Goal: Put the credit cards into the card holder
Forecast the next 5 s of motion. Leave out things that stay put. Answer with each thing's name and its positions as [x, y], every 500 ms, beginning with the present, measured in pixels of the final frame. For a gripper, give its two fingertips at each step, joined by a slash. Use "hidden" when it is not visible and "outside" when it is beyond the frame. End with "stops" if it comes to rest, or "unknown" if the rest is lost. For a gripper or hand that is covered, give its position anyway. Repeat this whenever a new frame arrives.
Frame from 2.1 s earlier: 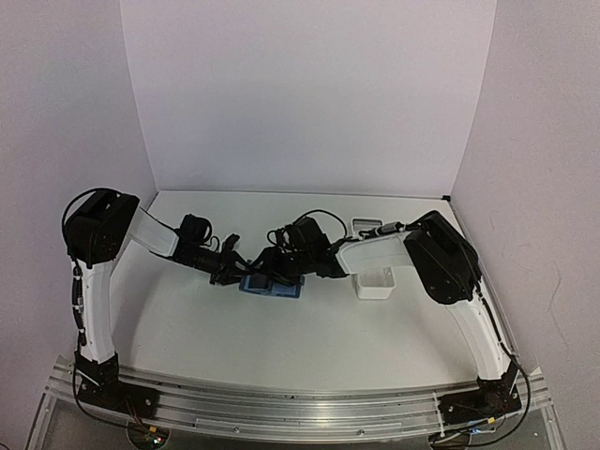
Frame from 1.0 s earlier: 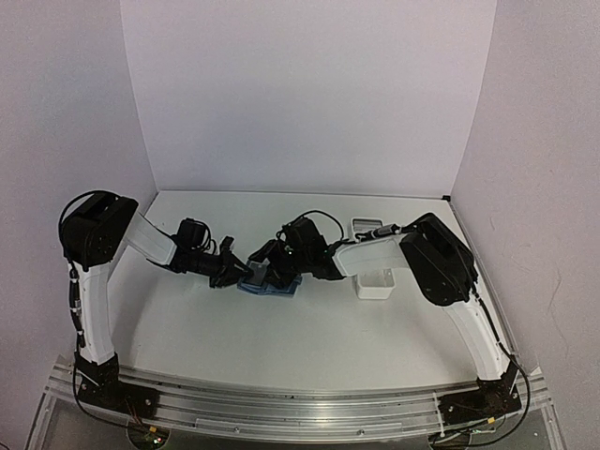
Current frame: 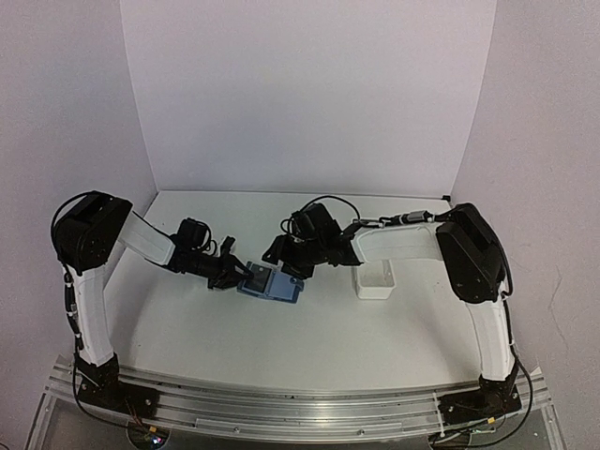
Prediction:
robot's left gripper: [248, 281]/[252, 276] [242, 285]/[247, 282] [241, 288]/[246, 285] [239, 293]/[244, 290] [239, 290]/[247, 287] [231, 282]/[243, 279] [234, 267]/[247, 267] stops
robot's right gripper: [264, 259]/[281, 269] [273, 274]/[289, 281] [276, 264]/[291, 269] [278, 256]/[293, 259] [333, 187]/[353, 187] [364, 216]/[370, 192] [367, 239]/[362, 208] [366, 234]/[362, 205] [366, 237]/[361, 208] stops

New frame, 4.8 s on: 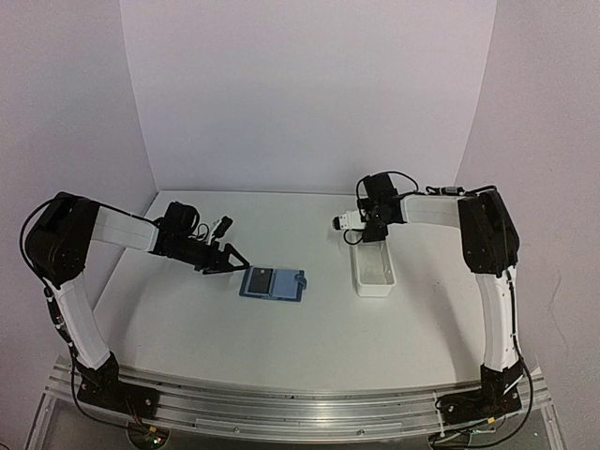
silver credit card: [368, 234] [368, 233] [368, 233] [368, 233] [368, 233] [368, 233] [368, 233] [368, 229] [368, 226] [368, 221] [369, 218]
white plastic tray: [372, 257] [372, 255] [372, 254] [372, 254] [372, 254] [372, 254] [372, 254] [371, 251] [371, 247] [371, 240] [370, 237]
robot's right gripper: [367, 235]/[364, 210] [367, 230]/[365, 215] [367, 227]/[366, 217] [367, 221]/[367, 219] [367, 231]/[366, 210] [366, 232]/[365, 202] [367, 235]/[365, 205] [367, 230]/[367, 201] [367, 223]/[367, 207] [367, 216]/[367, 212] [367, 215]/[367, 215]

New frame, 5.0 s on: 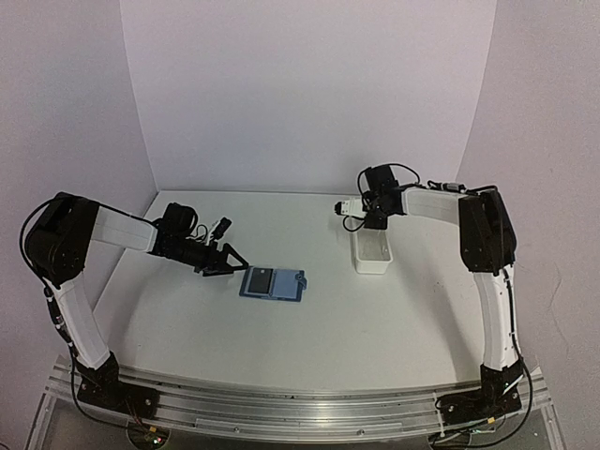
silver credit card: [369, 217] hidden [249, 204] [247, 203] [243, 200] [241, 221] [248, 254] [255, 262] [262, 268] [267, 272] [268, 275]
robot's left gripper: [233, 270]/[247, 266] [236, 263]/[246, 261] [240, 201]/[241, 209] [235, 193]/[233, 197] [245, 203]/[245, 203] [243, 222]/[243, 221] [247, 255]/[247, 255] [256, 275]/[256, 275] [262, 276]/[262, 276] [267, 274]/[268, 274] [271, 282]/[271, 282]
robot's right gripper: [367, 215]/[367, 215] [358, 171]/[358, 171] [271, 183]/[271, 183] [250, 195]/[250, 195] [248, 194]/[248, 194] [274, 206]/[296, 208] [293, 259]/[317, 263] [294, 277]/[311, 278] stops

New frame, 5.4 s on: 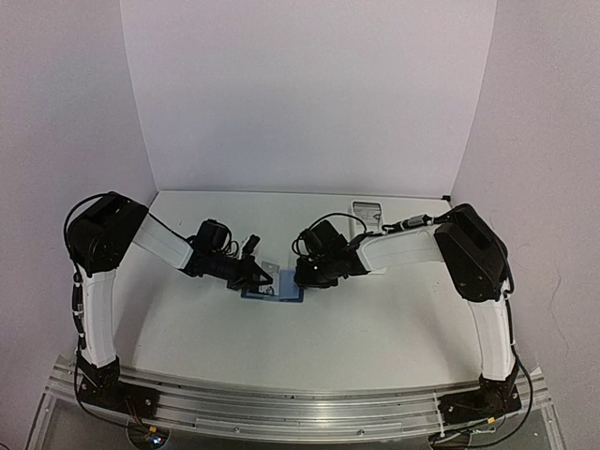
robot's left gripper: [270, 281]/[270, 281] [270, 277]/[270, 277] [273, 281]/[273, 281] [273, 287]/[273, 287] [272, 288]/[272, 288] [277, 287]/[277, 287] [277, 287]/[288, 276] [268, 286]/[292, 270] [274, 288]/[295, 276] [277, 286]/[300, 272] [274, 285]/[297, 271]

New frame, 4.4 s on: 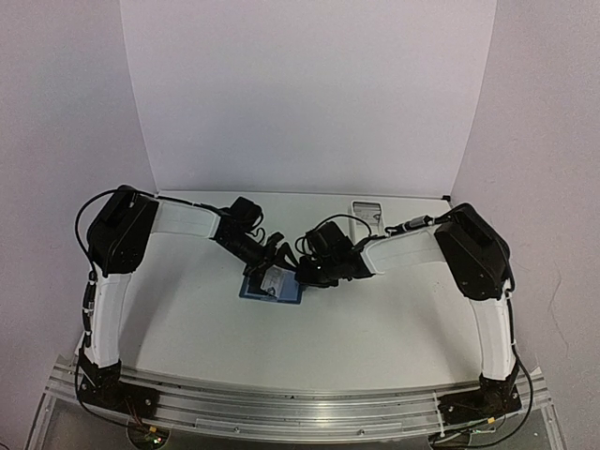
robot's right gripper: [296, 278]/[305, 279] [297, 278]/[305, 279] [296, 277]/[303, 279] [302, 269]/[316, 274] [299, 283]/[322, 282] [276, 292]/[307, 288] [300, 288]/[319, 296] [301, 229]/[312, 233] [281, 263]/[287, 263] [272, 268]/[274, 267] [271, 269]/[272, 268]

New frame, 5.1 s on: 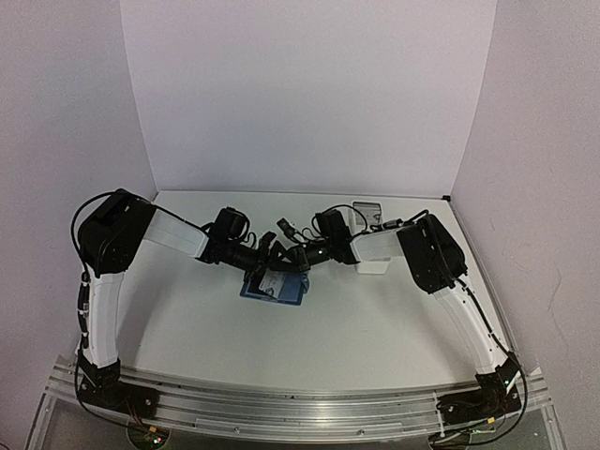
robot's left gripper: [281, 284]/[297, 266] [281, 284]/[297, 266] [281, 284]/[297, 266] [280, 283]/[297, 266] [280, 282]/[296, 265] [280, 282]/[296, 264] [280, 282]/[296, 264] [280, 282]/[296, 264] [280, 282]/[296, 264] [277, 282]/[294, 264] [271, 284]/[285, 270]
robot's right gripper: [271, 269]/[272, 268] [272, 270]/[272, 269] [272, 269]/[273, 268] [274, 259]/[282, 258] [295, 219]/[313, 217] [255, 306]/[274, 287] [263, 319]/[274, 306] [263, 306]/[273, 295] [268, 299]/[274, 292] [278, 294]/[278, 294] [282, 294]/[282, 294]

